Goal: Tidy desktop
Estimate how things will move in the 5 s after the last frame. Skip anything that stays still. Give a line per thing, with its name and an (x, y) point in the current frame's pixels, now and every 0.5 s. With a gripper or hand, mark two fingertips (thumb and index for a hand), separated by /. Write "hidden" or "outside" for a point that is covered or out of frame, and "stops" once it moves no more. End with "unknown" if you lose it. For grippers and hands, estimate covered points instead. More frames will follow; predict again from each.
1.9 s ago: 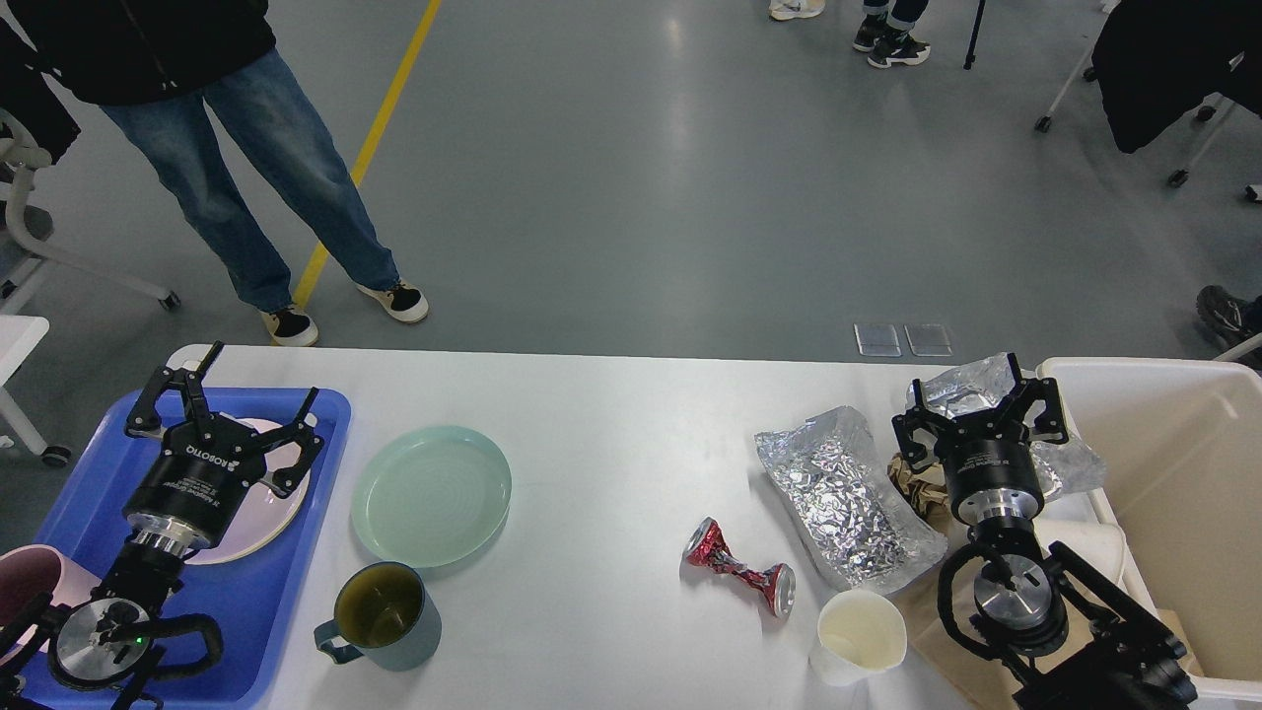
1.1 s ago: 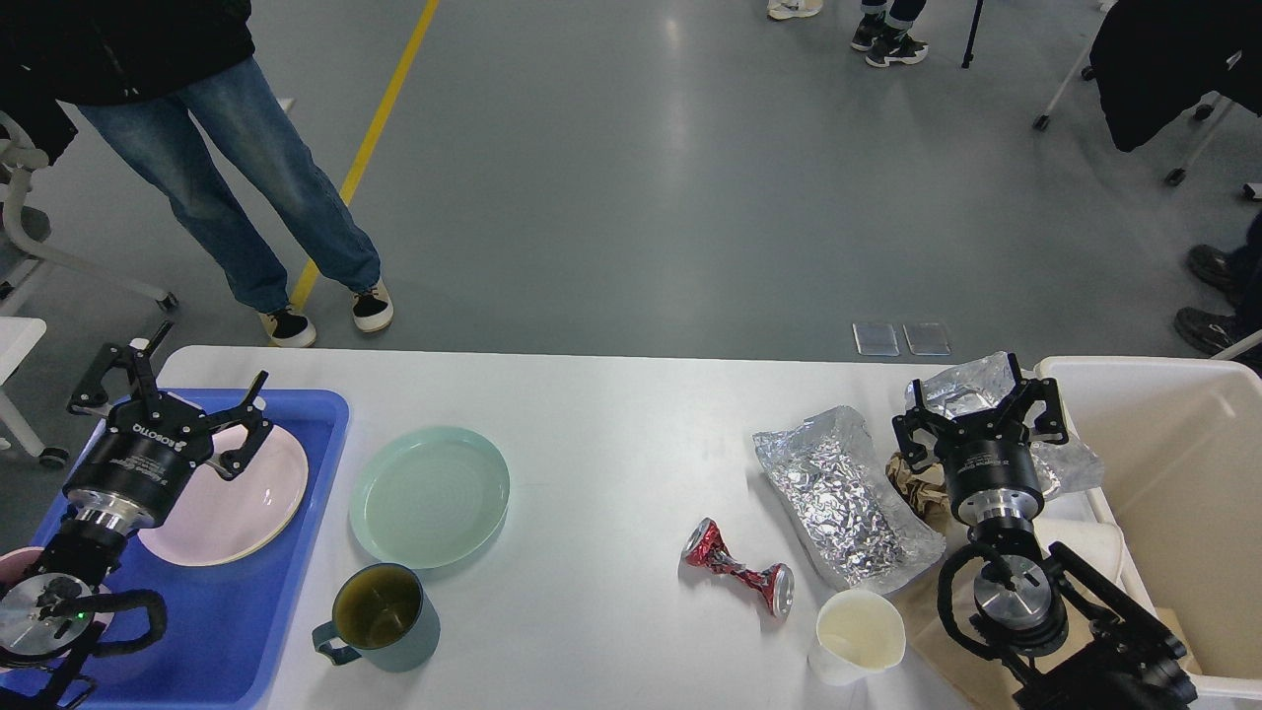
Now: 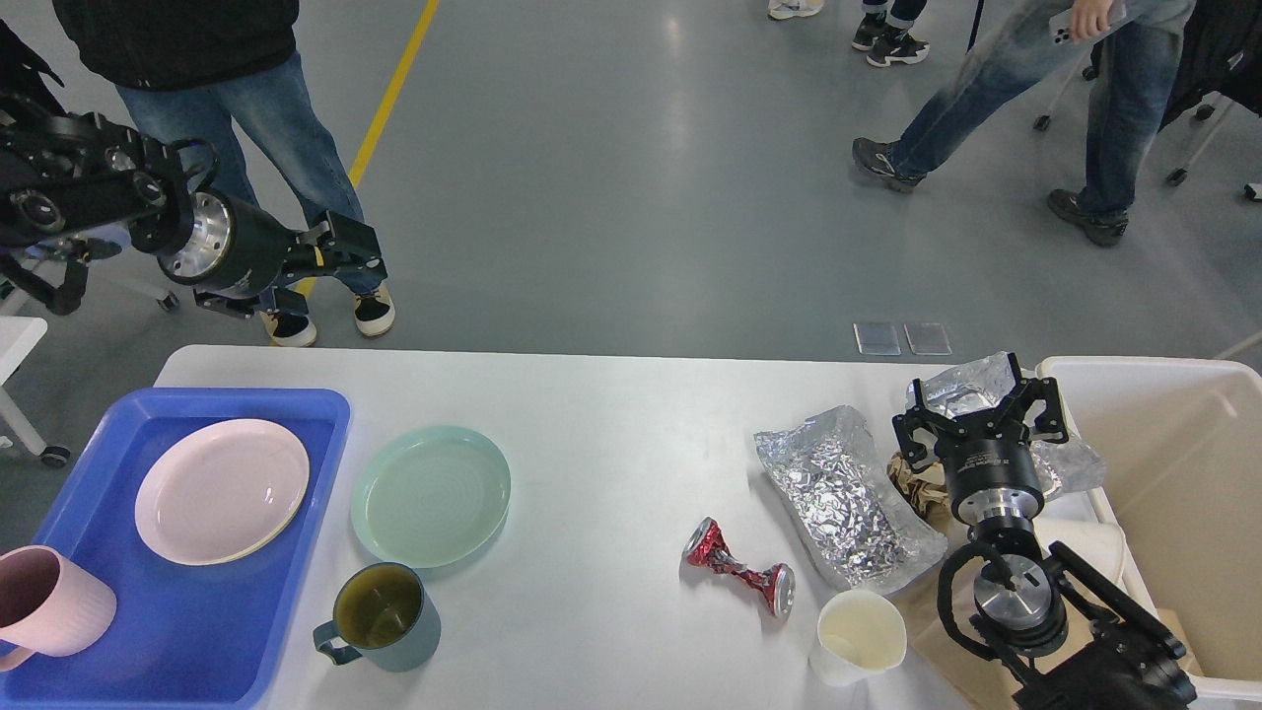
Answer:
dark teal mug: (385, 615) (385, 615) (385, 615) (385, 615) (385, 615) (385, 615) (385, 615) (385, 615) (379, 610) (375, 604) (353, 541)
human hand: outside outside outside outside outside (104, 2)/(95, 10) (113, 2)/(102, 11) (133, 2)/(122, 13) outside outside (20, 55)/(16, 71)
robot's left gripper: (374, 266)/(301, 298) (448, 314)/(350, 314) (436, 376)/(320, 389) (424, 380)/(311, 399) (400, 523)/(299, 530) (379, 576)/(292, 576) (384, 593)/(302, 592) (369, 603)/(319, 604) (353, 601)/(347, 601) (334, 602)/(334, 602) (305, 535)/(305, 535)

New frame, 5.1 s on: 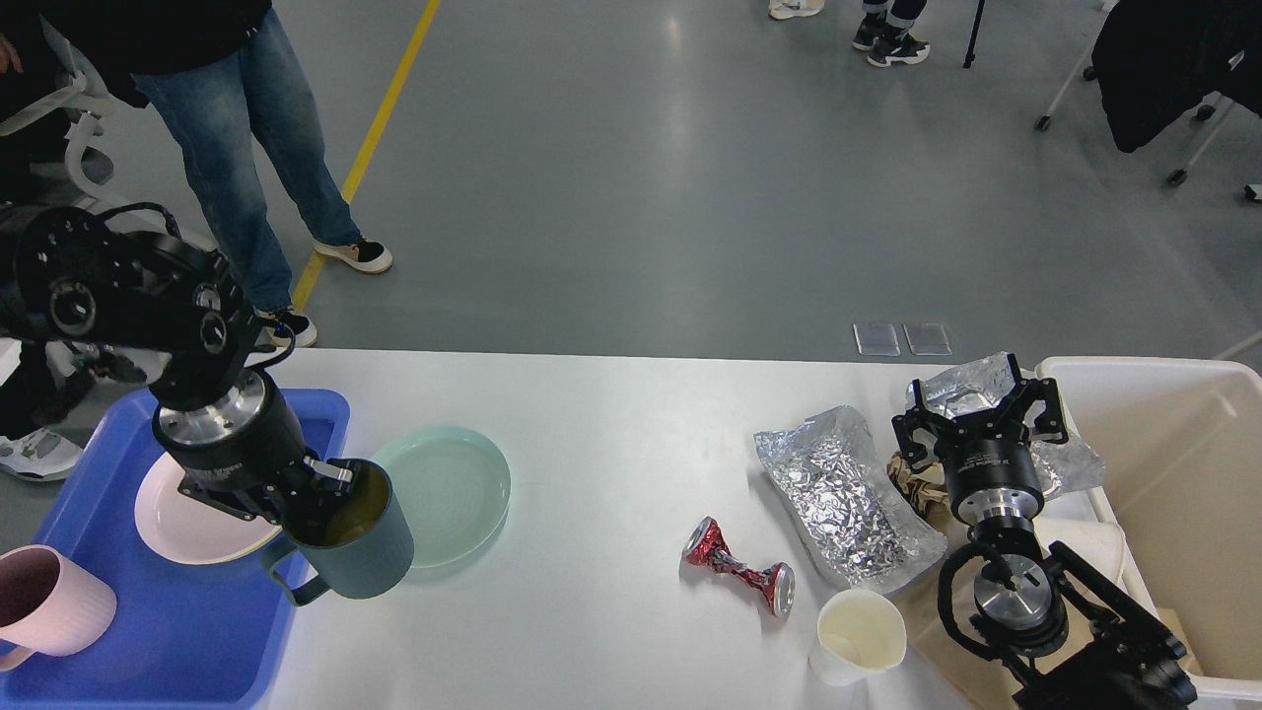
dark teal mug: (349, 531) (323, 446) (193, 477) (172, 564) (166, 602) (164, 611) (175, 597) (176, 596) (168, 620) stops
robot's left gripper: (301, 521)/(301, 521) (278, 443)/(278, 443) (151, 479)/(151, 479) (120, 570)/(120, 570) (113, 611)/(113, 611) (117, 620)/(115, 620) (158, 596)/(74, 621) (160, 595)/(87, 621) (139, 623)/(70, 649) (146, 589)/(61, 624) (101, 565)/outside

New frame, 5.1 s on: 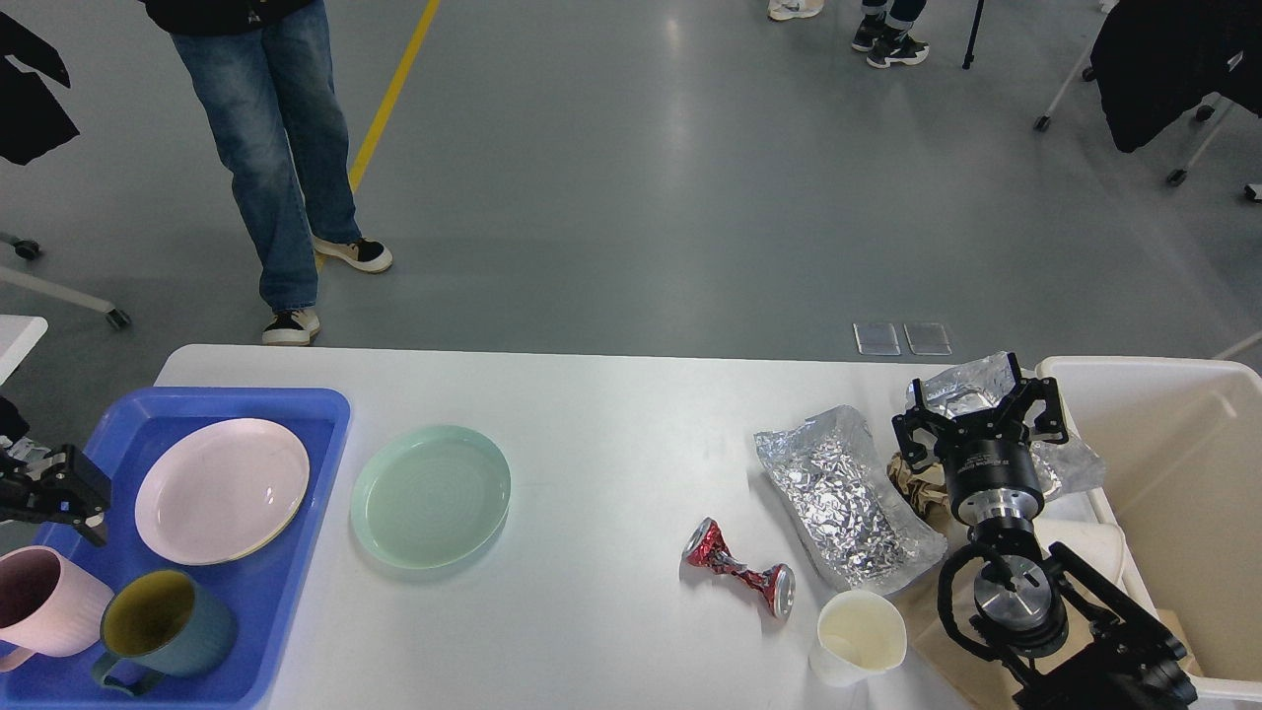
robot's left gripper: (94, 550)/outside (112, 350)/outside (248, 323)/(110, 331) (298, 350)/(171, 357) (308, 355)/(217, 398) (329, 467)/(261, 531) (366, 492)/(318, 555) (383, 521)/(347, 577) (377, 534)/(358, 564) (376, 546)/(364, 566) (376, 553)/(373, 558)

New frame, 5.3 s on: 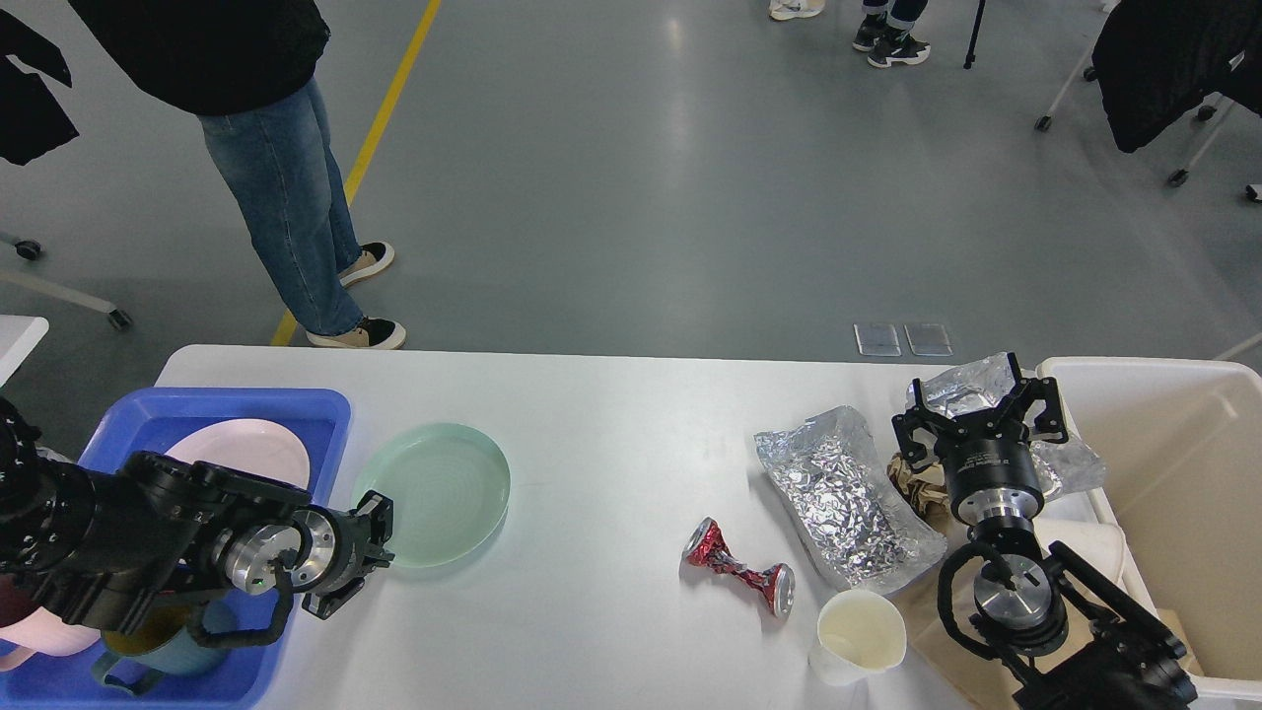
light green plate: (432, 495) (439, 492) (422, 426) (402, 353) (182, 387) (131, 430) (200, 460) (201, 459) (200, 483) (206, 480) (213, 483)
human hand: outside outside (299, 13)/(314, 28) (282, 31)/(296, 51) (251, 18)/(263, 39) (182, 9)/(194, 29) (127, 6)/(139, 24) (107, 4)/(118, 18) stops
robot's left gripper: (375, 558)/(375, 558) (379, 553)/(379, 553) (335, 478)/(335, 478) (302, 396)/(302, 396) (111, 434)/(111, 434) (22, 517)/(22, 517) (124, 504)/(124, 504) (108, 510)/(108, 510) (106, 533)/(106, 533) (116, 530)/(114, 532) (142, 504)/(80, 560)

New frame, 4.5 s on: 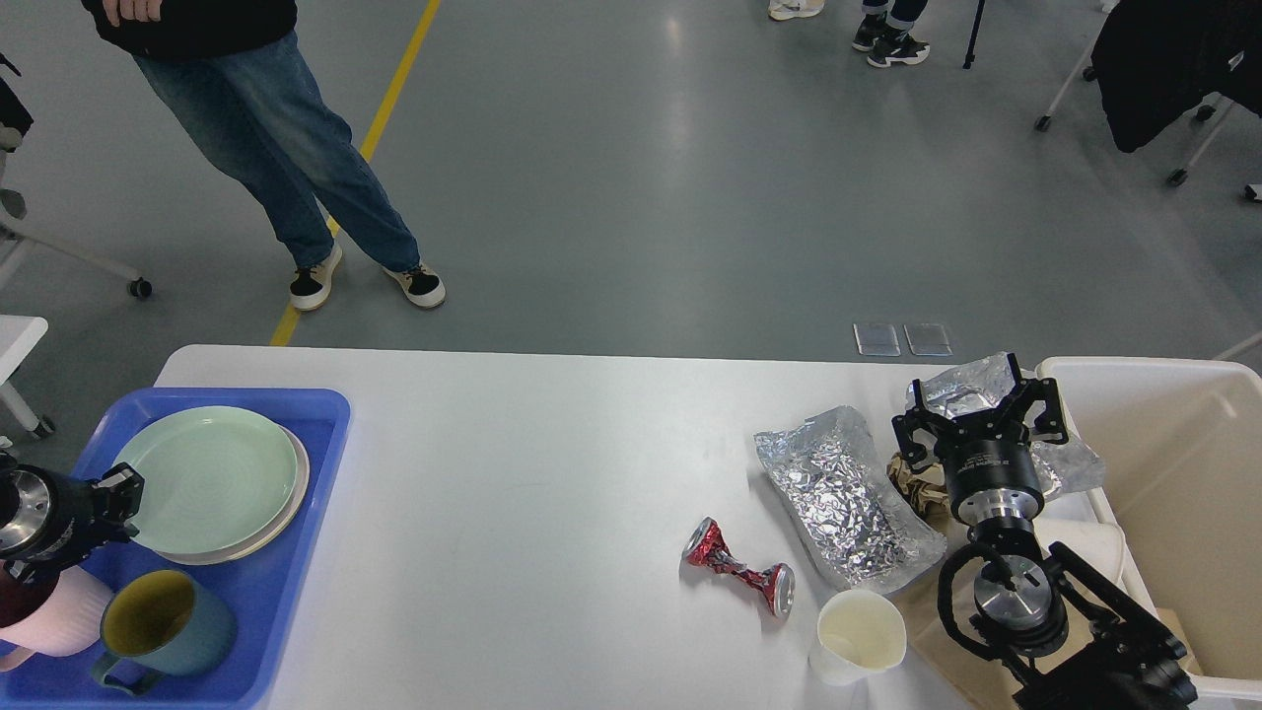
robot's left gripper: (114, 531)/(114, 531) (141, 504)/(81, 559) (132, 435)/(65, 497) (186, 224)/(186, 304) (207, 196)/(281, 252) (257, 292)/(333, 339) (231, 321)/(314, 363) (198, 300)/(283, 343) (201, 283)/(290, 319) (243, 311)/(326, 342) (245, 314)/(327, 344)

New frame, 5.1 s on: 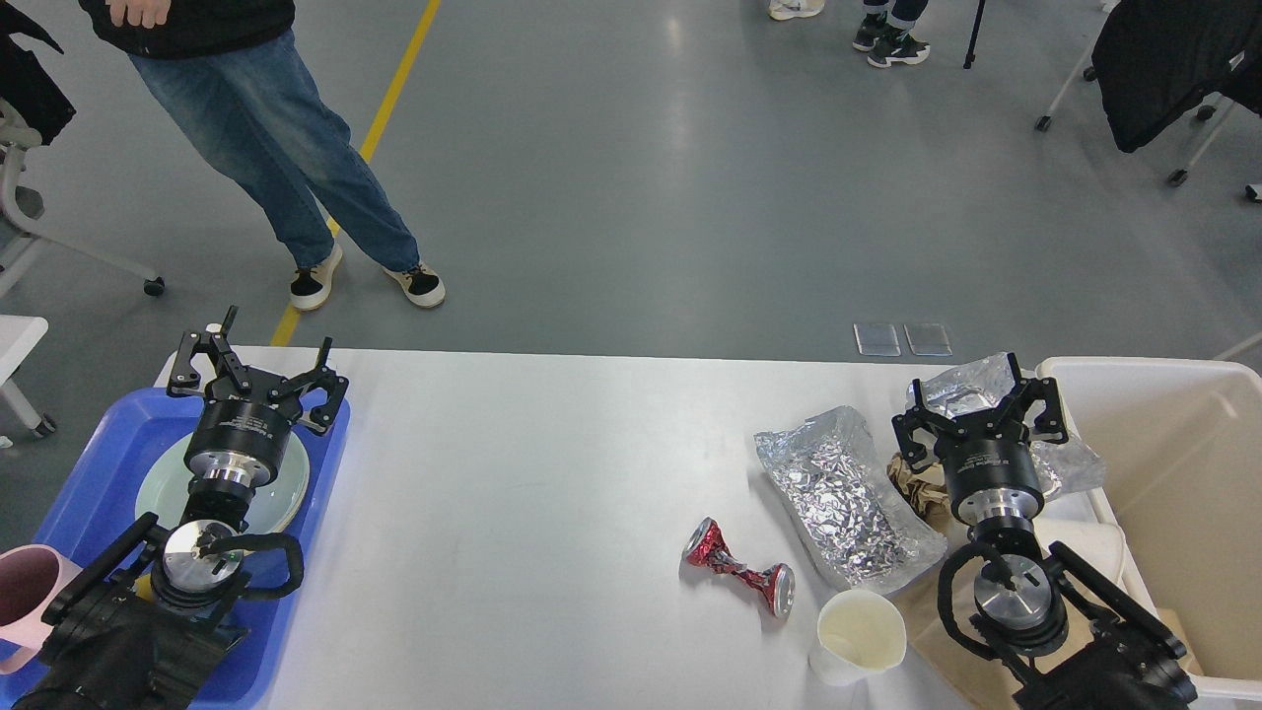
human hand: (108, 8)/(118, 26) (110, 8)/(118, 26) (107, 6)/(116, 22) (105, 6)/(115, 20) (105, 6)/(112, 22) (106, 6)/(115, 22) (108, 6)/(118, 22) (108, 6)/(118, 23) (117, 6)/(126, 22) (132, 6)/(140, 21) (160, 4)/(168, 20)
robot's right gripper: (1009, 352)/(925, 376) (1009, 352)/(925, 376) (1009, 352)/(924, 376) (1007, 346)/(922, 371) (1043, 297)/(954, 322) (1050, 310)/(960, 334) (1036, 301)/(939, 318) (1007, 290)/(920, 314) (974, 241)/(905, 297) (847, 218)/(871, 287) (749, 362)/(832, 395)

